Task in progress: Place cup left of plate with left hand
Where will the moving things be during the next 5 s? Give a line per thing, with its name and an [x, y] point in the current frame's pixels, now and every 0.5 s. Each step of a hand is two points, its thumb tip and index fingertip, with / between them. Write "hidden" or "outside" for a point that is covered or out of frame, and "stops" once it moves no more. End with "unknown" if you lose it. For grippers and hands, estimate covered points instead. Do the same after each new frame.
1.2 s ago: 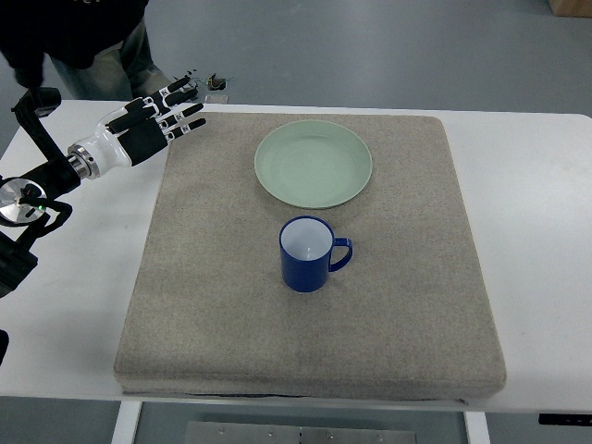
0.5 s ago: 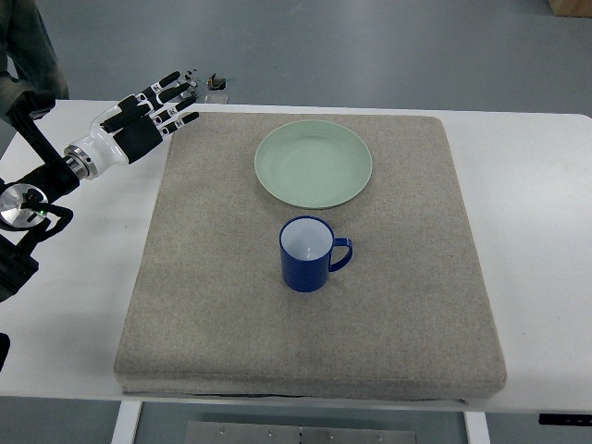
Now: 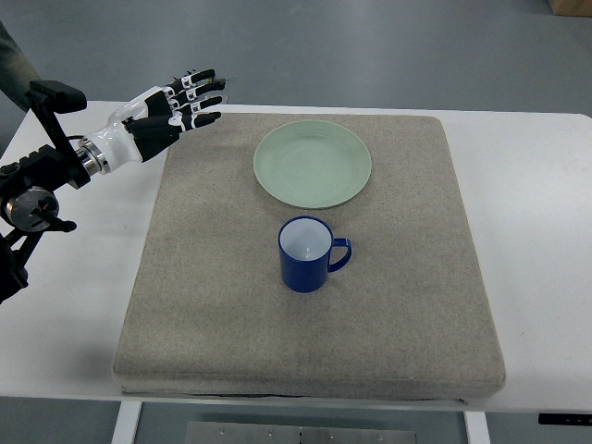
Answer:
blue mug with white interior: [311, 253] [311, 253] [311, 253] [311, 253] [311, 253] [304, 239] [287, 203] [250, 166] [191, 137] [196, 152] [202, 158]
black and white robot hand: [180, 129]/[214, 72] [230, 190]/[257, 130] [279, 252]/[300, 187] [300, 271]/[322, 203] [310, 275]/[334, 211] [309, 261]/[332, 206] [294, 220]/[313, 172] [261, 177]/[269, 135] [209, 140]/[199, 105] [213, 154]/[204, 120] [216, 159]/[204, 113]

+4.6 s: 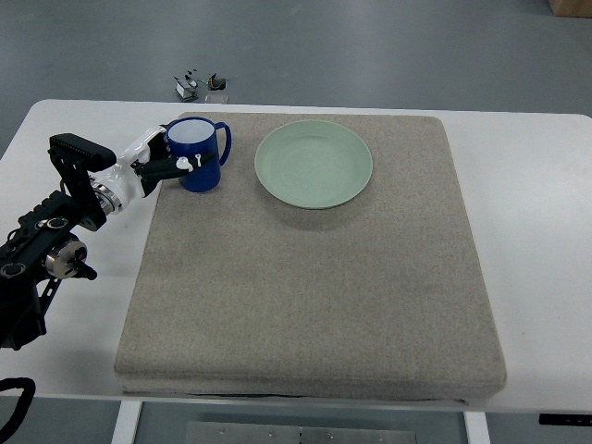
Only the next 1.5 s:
black and white robot hand: [214, 156]/[205, 123] [215, 158]/[203, 109] [155, 125]/[166, 59] [133, 92]/[157, 40]

